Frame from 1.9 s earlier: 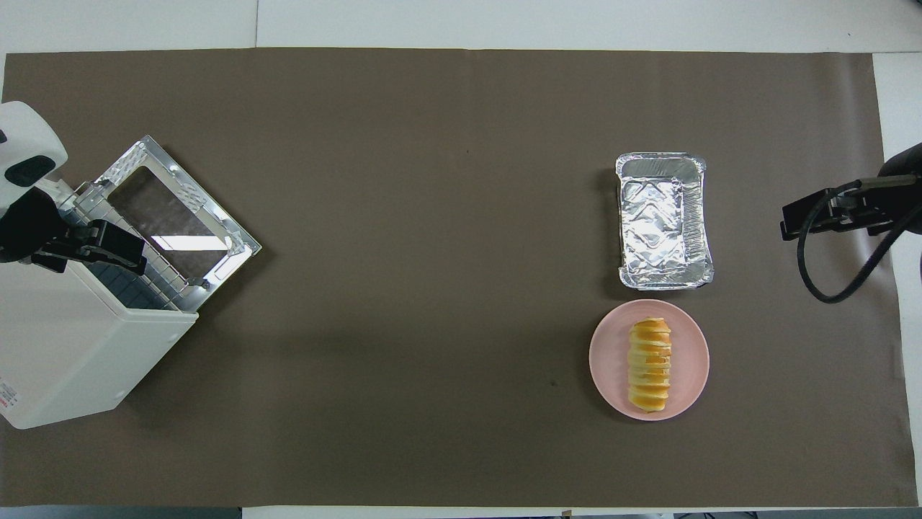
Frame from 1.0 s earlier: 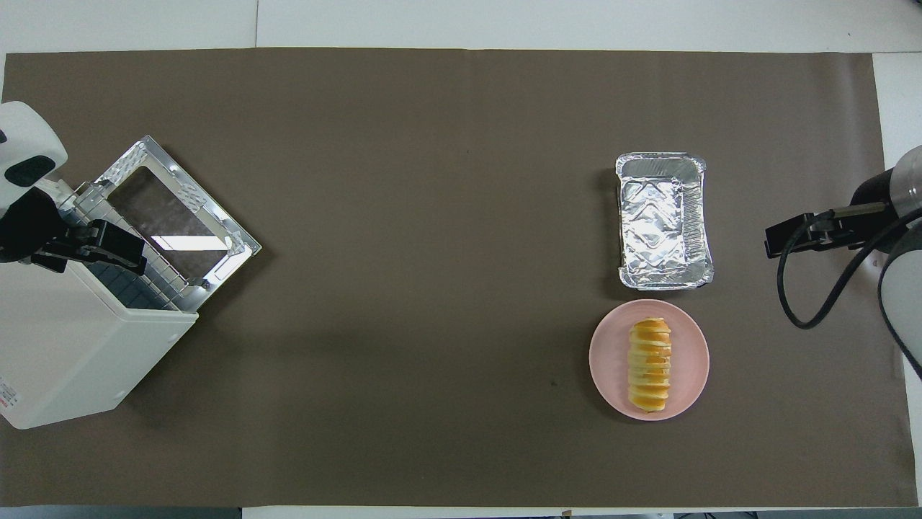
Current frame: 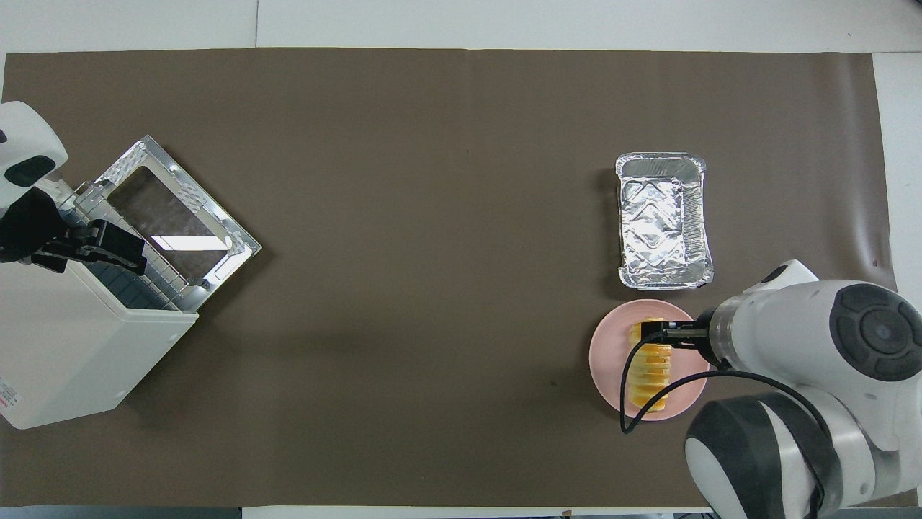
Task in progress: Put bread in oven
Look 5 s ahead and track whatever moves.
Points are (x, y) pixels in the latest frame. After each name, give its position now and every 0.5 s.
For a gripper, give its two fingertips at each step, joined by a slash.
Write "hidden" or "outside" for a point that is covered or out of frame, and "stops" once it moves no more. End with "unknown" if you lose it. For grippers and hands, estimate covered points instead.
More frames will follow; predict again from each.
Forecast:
yellow ridged bread: (650, 365) (650, 365) (650, 365) (643, 366) (637, 363) (654, 334) (693, 258) (665, 219) (651, 215) (644, 223) (644, 223)
robot's right gripper: (713, 337)/(653, 333) (684, 337)/(630, 331) (677, 351)/(625, 343) (668, 368)/(618, 362) (639, 368)/(623, 366) (644, 346)/(636, 346) (705, 256)/(697, 256) (666, 219)/(659, 220) (654, 219)/(648, 219) (661, 223)/(633, 228) (726, 203)/(674, 216)

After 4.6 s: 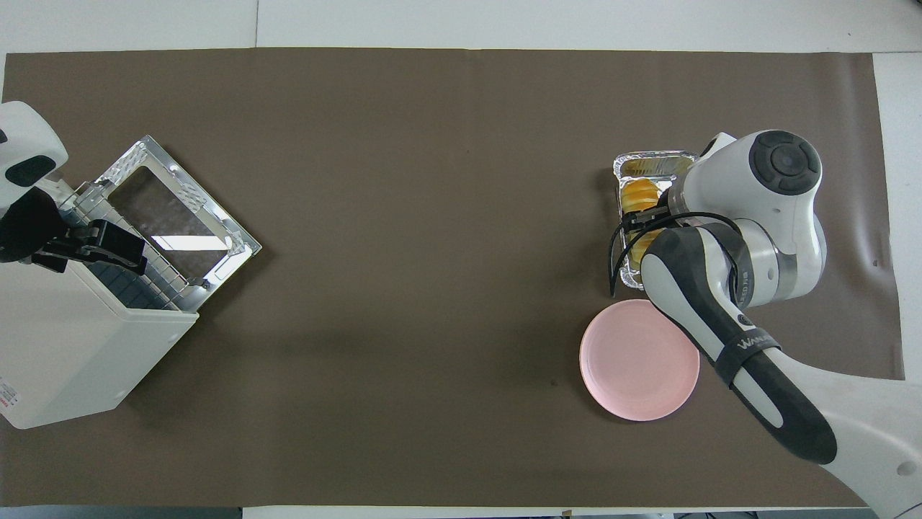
yellow ridged bread: (644, 223) (644, 223) (644, 223) (656, 222) (607, 195) (487, 212) (460, 224) (439, 234) stops
aluminium foil tray: (663, 221) (663, 221) (663, 221) (669, 215) (620, 189) (498, 205) (470, 218) (448, 229) stops
robot's left gripper: (136, 265)/(61, 263) (136, 265)/(61, 263) (136, 265)/(61, 263) (136, 265)/(61, 263) (136, 265)/(61, 263) (136, 265)/(61, 263) (136, 265)/(61, 263) (136, 265)/(61, 263) (136, 265)/(61, 263) (156, 246)/(79, 245) (334, 192)/(263, 198)
robot's right gripper: (667, 219)/(633, 226) (732, 205)/(680, 217) (734, 223)/(692, 231) (708, 224)/(704, 224) (661, 204)/(660, 204) (538, 226)/(537, 226) (488, 244)/(487, 244) (504, 250)/(478, 248) (665, 206)/(600, 205) (847, 230)/(769, 236) (862, 254)/(786, 256)

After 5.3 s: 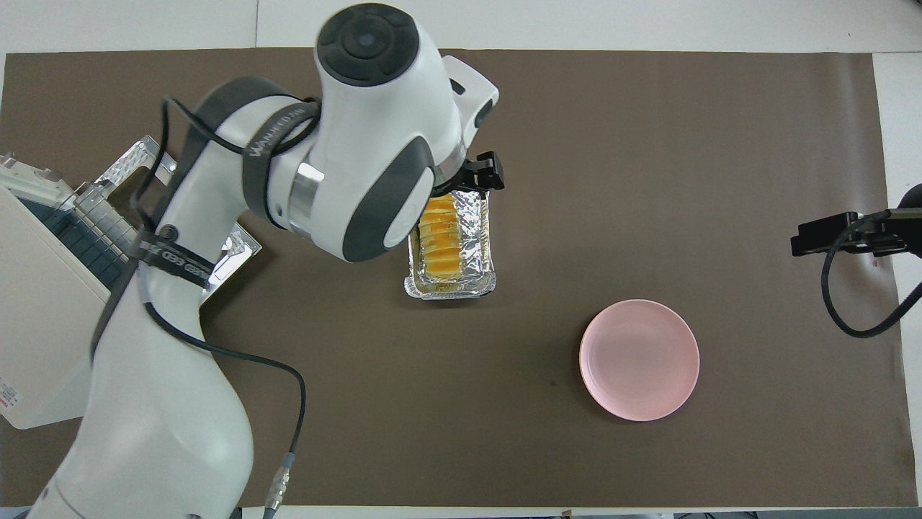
yellow ridged bread: (439, 234) (439, 234) (439, 234) (439, 234) (428, 234) (410, 236) (331, 227) (231, 218) (149, 215) (126, 228) (111, 243)
aluminium foil tray: (448, 229) (448, 229) (448, 229) (448, 229) (436, 230) (417, 232) (334, 220) (232, 211) (146, 211) (123, 221) (108, 233)
robot's left gripper: (477, 189)/(414, 197) (521, 213)/(465, 221) (505, 229)/(461, 235) (503, 239)/(470, 243) (490, 242)/(483, 242) (471, 242)/(470, 242) (384, 213)/(383, 213) (248, 171)/(247, 172) (181, 177)/(180, 178) (175, 210)/(174, 211) (152, 215)/(151, 215)

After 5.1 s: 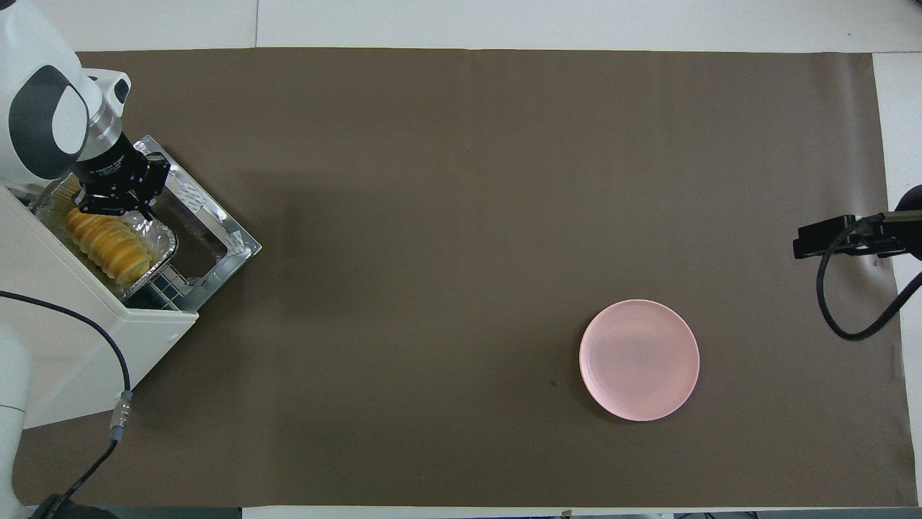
yellow ridged bread: (108, 245) (97, 246) (92, 252) (87, 258) stops
aluminium foil tray: (105, 235) (94, 235) (89, 240) stops
robot's left gripper: (149, 214)/(148, 214) (132, 210)/(130, 211) (132, 223)/(131, 224) (122, 237)/(121, 238) (134, 232)/(110, 244) (167, 213)/(108, 238) (150, 204)/(77, 224) (82, 269)/outside (91, 282)/(7, 291) (84, 270)/(3, 270) (109, 263)/(33, 261)

